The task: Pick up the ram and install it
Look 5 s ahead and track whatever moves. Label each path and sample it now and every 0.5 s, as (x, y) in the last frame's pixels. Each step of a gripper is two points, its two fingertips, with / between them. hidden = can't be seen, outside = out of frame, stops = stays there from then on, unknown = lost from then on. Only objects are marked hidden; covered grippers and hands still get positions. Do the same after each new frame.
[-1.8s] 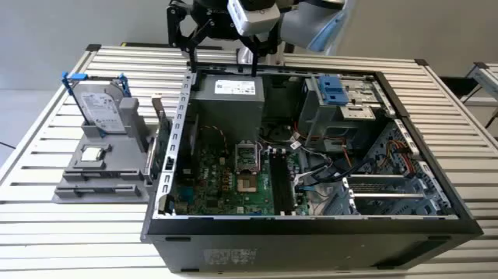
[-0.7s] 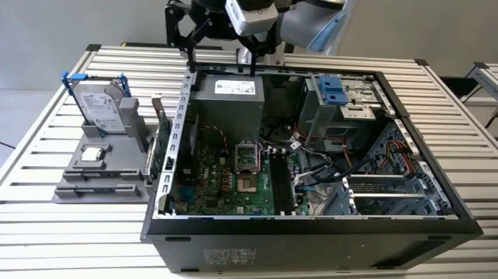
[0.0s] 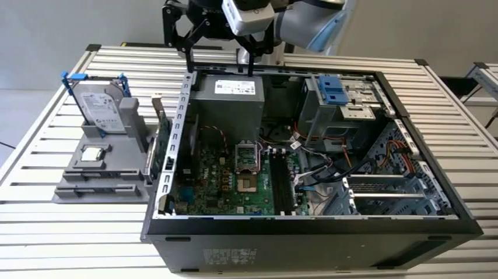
gripper: (248, 73)/(195, 70) (246, 73)/(193, 70) (244, 73)/(191, 70) (244, 73)/(190, 70) (218, 78)/(218, 78) (218, 78)/(218, 78) (218, 78)/(218, 78) (218, 78)/(218, 78) (217, 78)/(217, 78) (213, 78)/(213, 78) (208, 78)/(208, 78)

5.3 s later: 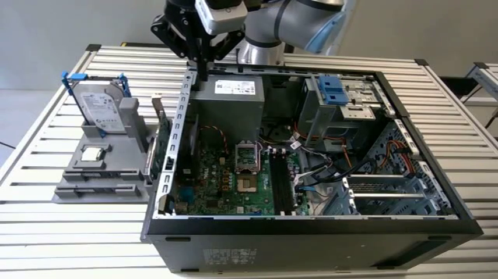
gripper: (205, 78)/(205, 78) (201, 78)/(201, 78) (198, 78)/(198, 78) (195, 78)/(195, 78) (193, 77)/(193, 77) (192, 77)/(192, 77) (190, 77)/(190, 77) (188, 77)/(188, 77) (187, 77)/(187, 77) (186, 77)/(186, 77) (183, 77)/(183, 77)

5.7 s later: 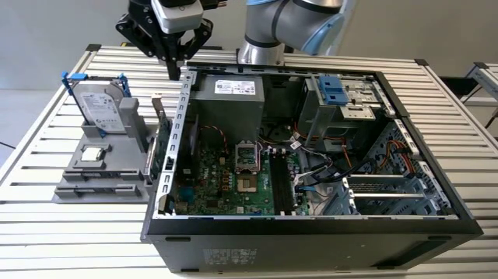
gripper: (177, 77)/(177, 77) (173, 77)/(173, 77) (171, 77)/(171, 77) (170, 77)/(170, 77) (168, 77)/(168, 77) (167, 77)/(167, 77) (165, 77)/(165, 77) (163, 77)/(163, 77) (160, 77)/(160, 77) (158, 77)/(158, 77) (155, 77)/(155, 77)

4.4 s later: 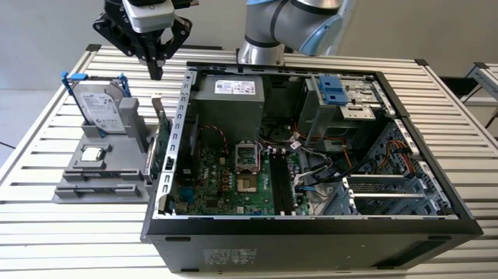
gripper: (158, 77)/(158, 77) (156, 77)/(156, 77) (151, 76)/(151, 76) (147, 76)/(147, 76) (142, 76)/(142, 76) (138, 76)/(138, 76) (133, 76)/(133, 76) (129, 76)/(129, 76) (125, 76)/(125, 76) (122, 76)/(122, 76) (119, 76)/(119, 76)

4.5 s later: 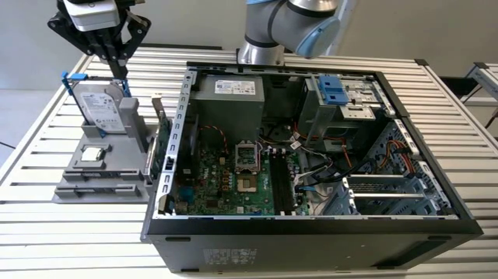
gripper: (122, 76)/(122, 76) (119, 76)/(119, 76) (115, 76)/(115, 76) (111, 76)/(111, 76) (109, 76)/(109, 76) (107, 76)/(107, 76) (104, 76)/(104, 76) (99, 76)/(99, 76) (94, 76)/(94, 76) (88, 75)/(88, 75) (82, 75)/(82, 75)

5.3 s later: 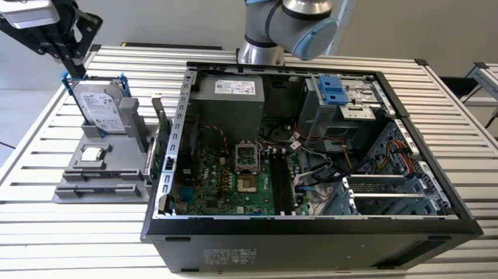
gripper: (80, 75)/(80, 75) (76, 75)/(76, 75) (75, 75)/(75, 75) (75, 76)/(75, 76) (73, 79)/(73, 79) (70, 83)/(70, 83) (68, 86)/(68, 86) (66, 89)/(66, 89) (65, 92)/(65, 92) (64, 94)/(64, 94) (63, 97)/(63, 97)

